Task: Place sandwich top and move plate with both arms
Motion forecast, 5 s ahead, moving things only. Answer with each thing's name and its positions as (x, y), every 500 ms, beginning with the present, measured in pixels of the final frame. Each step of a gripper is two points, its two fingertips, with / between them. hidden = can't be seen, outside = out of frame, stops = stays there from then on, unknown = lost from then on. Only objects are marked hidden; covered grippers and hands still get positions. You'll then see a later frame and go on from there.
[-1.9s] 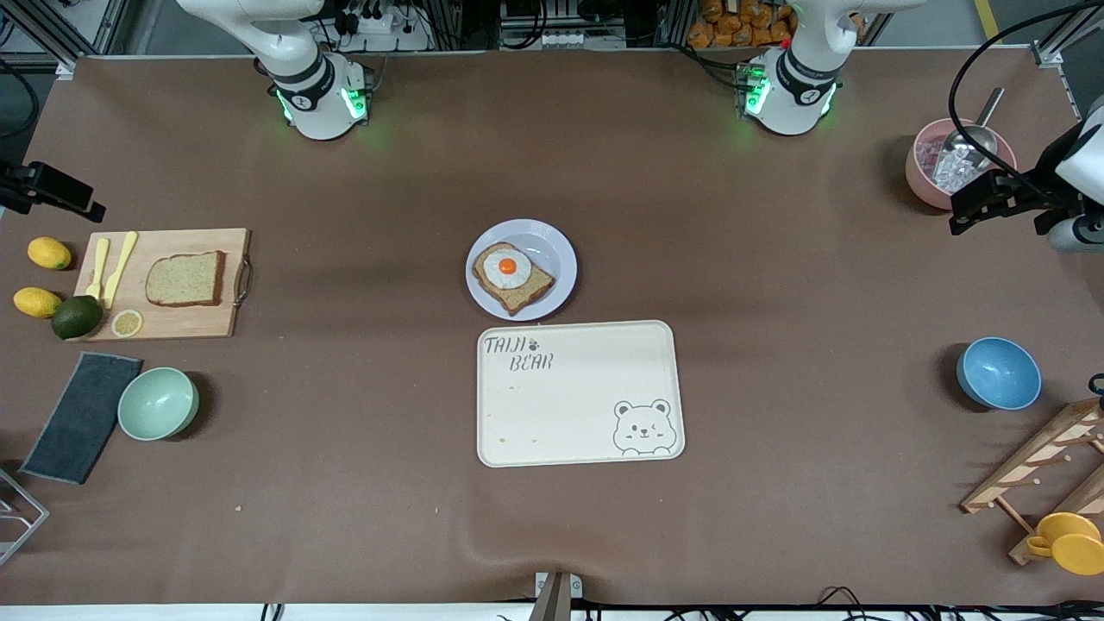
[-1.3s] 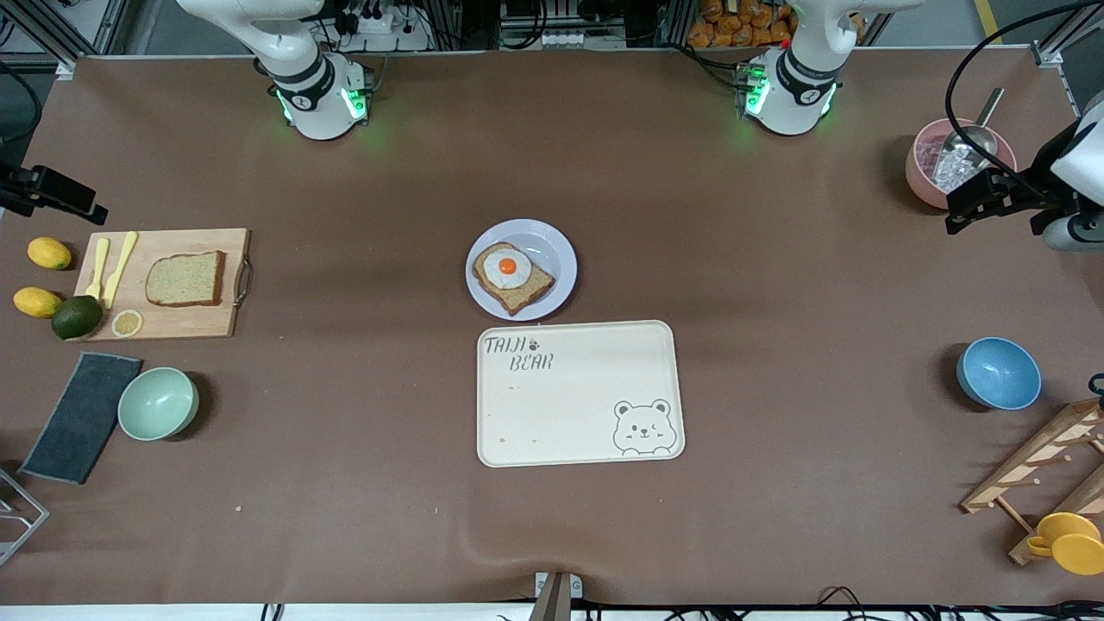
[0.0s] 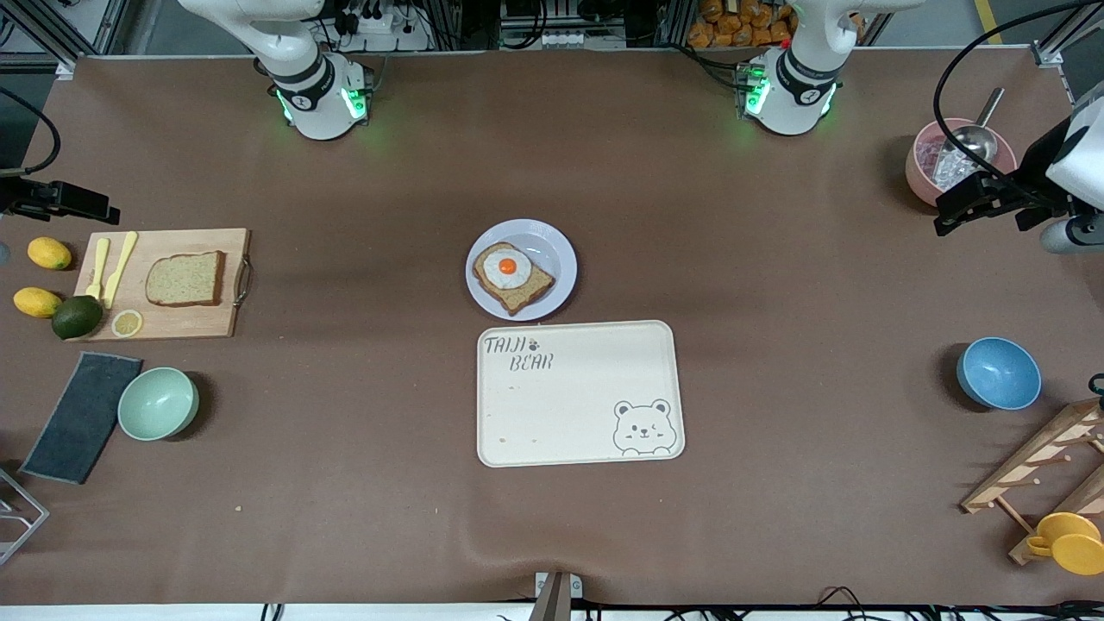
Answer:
robot's right gripper: (51, 214)/(115, 217) (61, 215)/(124, 218) (76, 227)/(134, 231) (86, 240)/(141, 246) (72, 258)/(121, 264) (68, 275)/(112, 278) (104, 269)/(147, 270) (109, 269)/(149, 271) (124, 274)/(164, 275) (131, 274)/(165, 275) (150, 273)/(155, 273)

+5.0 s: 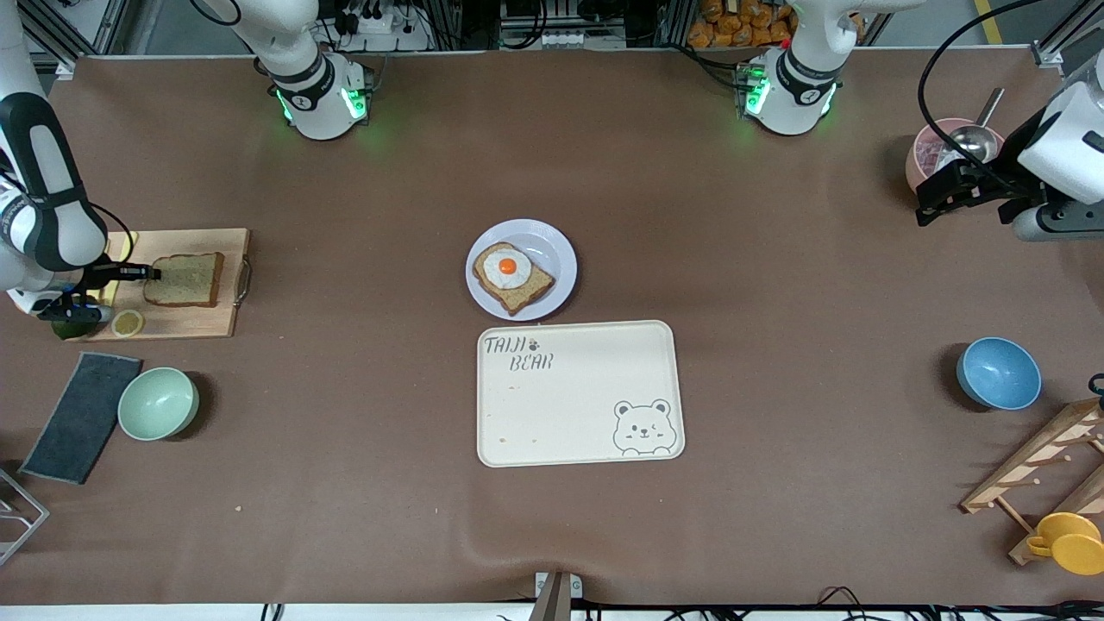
plain bread slice: (183, 279) (181, 282) (173, 287) (170, 291) (273, 289) (370, 279) (428, 276) (467, 274) (497, 270) (507, 266) (513, 264)
robot's right gripper: (150, 273)/(156, 273) (145, 272)/(147, 272) (111, 273)/(113, 272) (123, 288)/(125, 286) (235, 295)/(236, 293) (321, 290)/(322, 288) (389, 280)/(391, 278) (441, 272)/(443, 271) (457, 273)/(459, 271) (462, 269)/(464, 267) (471, 272)/(481, 263)

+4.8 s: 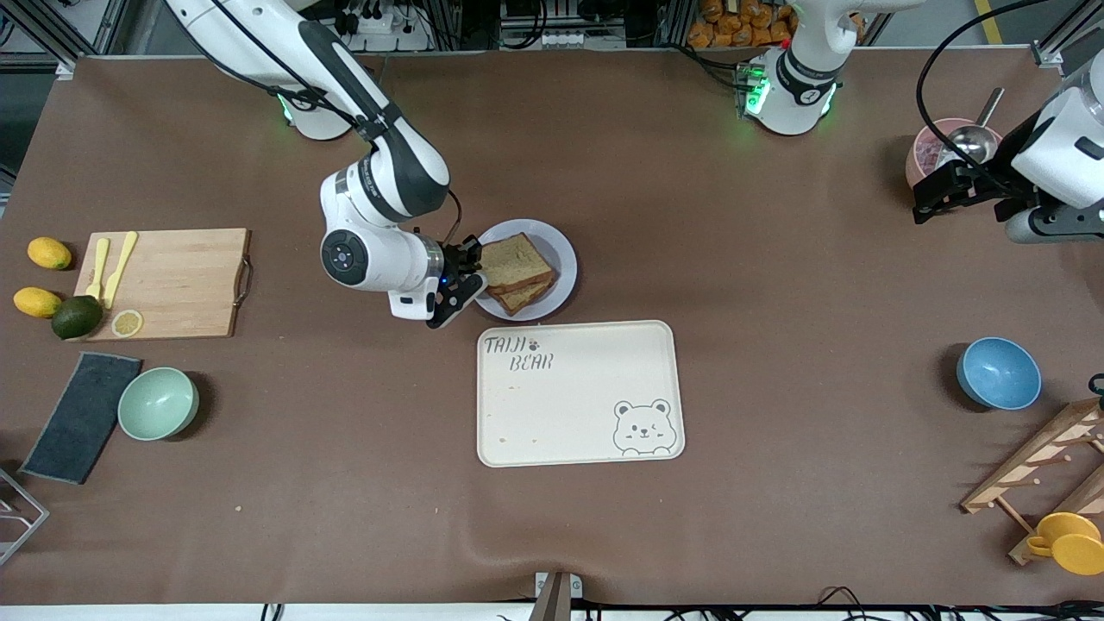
robot's left gripper: (919, 218)/(993, 215) (919, 218)/(993, 215) (917, 217)/(991, 215) (886, 223)/(954, 224) (817, 256)/(868, 260) (753, 266)/(795, 273) (697, 256)/(732, 266) (636, 250)/(668, 257) (596, 247)/(623, 256) (591, 251)/(611, 261) (581, 247)/(597, 257)
robot's right gripper: (474, 268)/(477, 265) (458, 282)/(482, 258) (406, 291)/(439, 261) (308, 303)/(345, 274) (220, 255)/(271, 232) (93, 215)/(151, 212) (35, 189)/(97, 188) (18, 207)/(89, 203) (21, 216)/(94, 210) (33, 221)/(105, 215) (42, 217)/(110, 214)

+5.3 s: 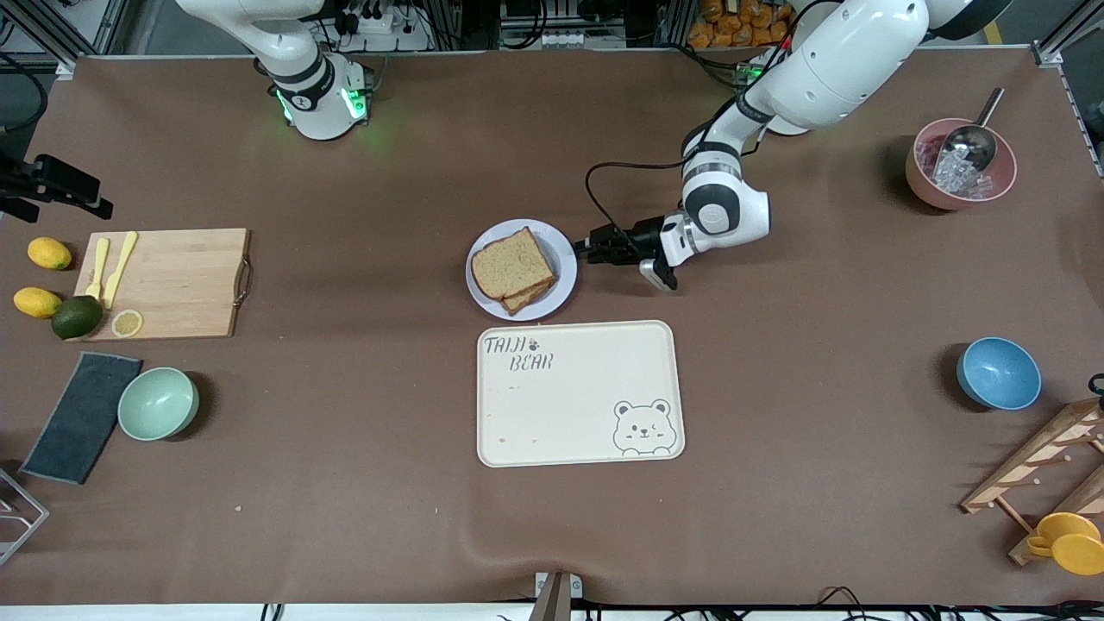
plain bread slice: (512, 264) (512, 264) (512, 264) (507, 265) (496, 267) (497, 272) (526, 306) (563, 362) (592, 390) stops
round white plate: (521, 269) (521, 269) (521, 269) (517, 270) (508, 271) (510, 277) (536, 308) (575, 359) (601, 386) stops
bread slice with fried egg: (512, 278) (512, 278) (512, 278) (509, 279) (500, 279) (502, 285) (530, 319) (570, 371) (596, 398) stops
robot's left gripper: (576, 248)/(588, 258) (564, 252)/(573, 259) (562, 257)/(565, 259) (561, 258)/(562, 259) (551, 257)/(552, 258) (548, 248)/(549, 249) (584, 283)/(585, 284) (619, 331)/(619, 331) (639, 353)/(639, 354) stops

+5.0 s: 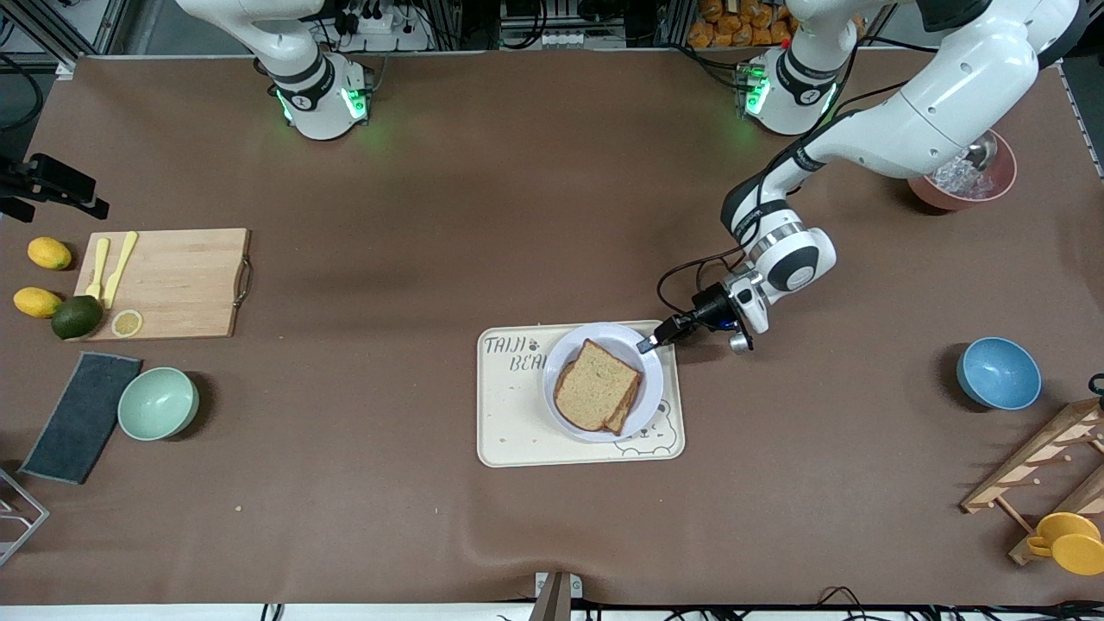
robot's left gripper: (640, 351)/(640, 351) (642, 351)/(647, 352) (650, 348)/(657, 349) (656, 336)/(667, 338) (636, 316)/(655, 321) (623, 323)/(641, 320) (617, 334)/(623, 323) (615, 341)/(614, 326) (609, 348)/(626, 349) (597, 341)/(629, 363) (637, 311)/(681, 339)

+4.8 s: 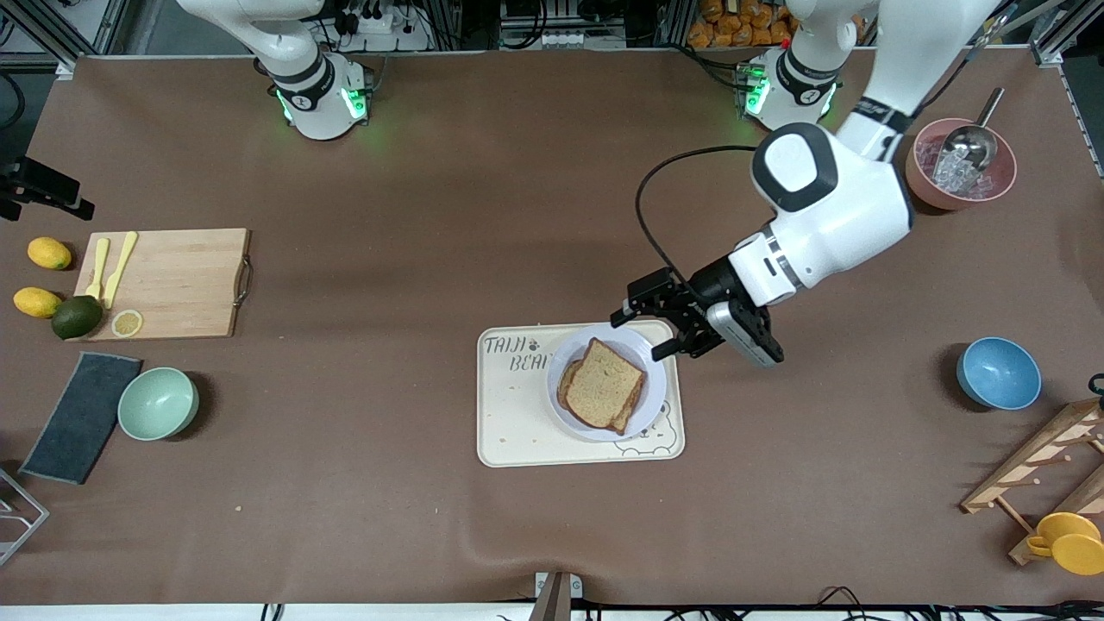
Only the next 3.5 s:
robot's left gripper: (615, 323)/(653, 354) (684, 272)/(738, 293) (805, 227)/(872, 241) (887, 218)/(964, 225) (916, 212)/(996, 213) (941, 205)/(1020, 203) (941, 202)/(1018, 198) (935, 210)/(1007, 207)

